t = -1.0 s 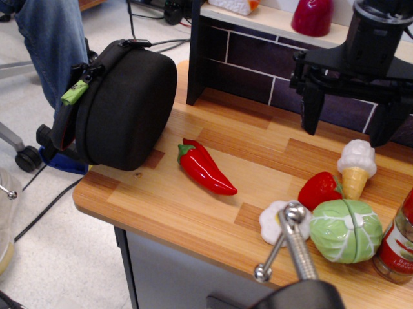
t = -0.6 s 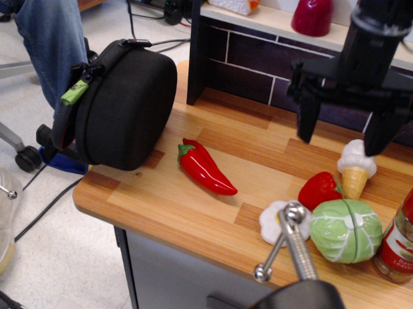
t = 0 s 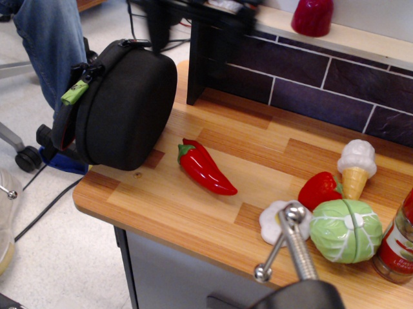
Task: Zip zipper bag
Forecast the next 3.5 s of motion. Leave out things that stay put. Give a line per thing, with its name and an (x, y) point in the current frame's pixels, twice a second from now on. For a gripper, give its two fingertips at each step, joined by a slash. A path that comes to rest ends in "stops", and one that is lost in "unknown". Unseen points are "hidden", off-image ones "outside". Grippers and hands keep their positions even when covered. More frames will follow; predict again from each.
black robot gripper: (158, 54)/(217, 72) (88, 53)/(136, 76) (45, 68)/(84, 95) (52, 101)/(80, 125) (65, 107)/(73, 113) (60, 118)/(69, 124) (49, 168)/(57, 173) (55, 192)/(64, 198)

